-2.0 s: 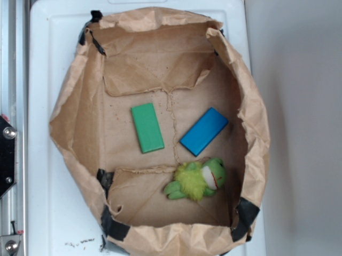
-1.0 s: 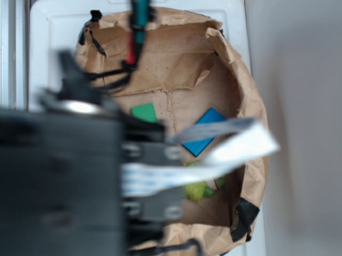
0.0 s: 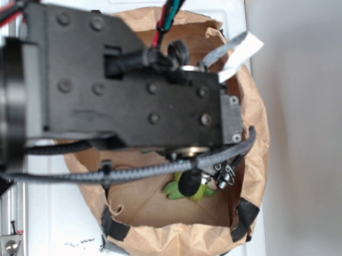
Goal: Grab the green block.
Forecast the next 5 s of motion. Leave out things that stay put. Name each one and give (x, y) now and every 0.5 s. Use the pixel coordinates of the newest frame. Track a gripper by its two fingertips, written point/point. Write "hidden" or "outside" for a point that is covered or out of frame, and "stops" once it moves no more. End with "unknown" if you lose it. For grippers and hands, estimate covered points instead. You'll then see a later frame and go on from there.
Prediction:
robot's right gripper: (154, 126)/(206, 156) (154, 128)/(206, 158) (156, 140)/(206, 160) (147, 131)/(196, 146) (142, 107)/(191, 117) (147, 102)/(197, 106) (141, 101)/(191, 100) stops

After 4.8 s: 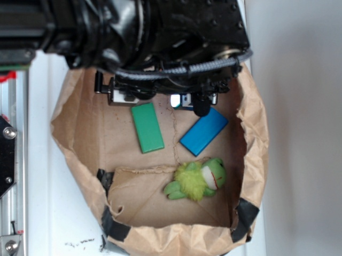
green block: (148, 128) (148, 128) (148, 128) (148, 128) (148, 128) (148, 128) (148, 128) (149, 128) (150, 127) (151, 127) (140, 129)
robot's right gripper: (137, 98)/(188, 99) (133, 107)/(181, 109) (118, 116)/(165, 119) (121, 119)/(169, 120) (138, 117)/(185, 115) (138, 122)/(184, 120) (116, 124)/(161, 124) (110, 129)/(155, 130) (107, 133)/(151, 135) (113, 133)/(146, 135) (112, 129)/(144, 134)

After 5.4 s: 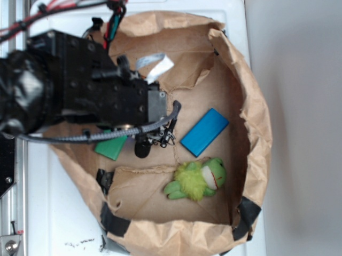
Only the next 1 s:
green block: (116, 133) (124, 118) (130, 115)
robot's right gripper: (109, 115)/(140, 129) (140, 102)/(169, 127) (159, 100)/(178, 136)

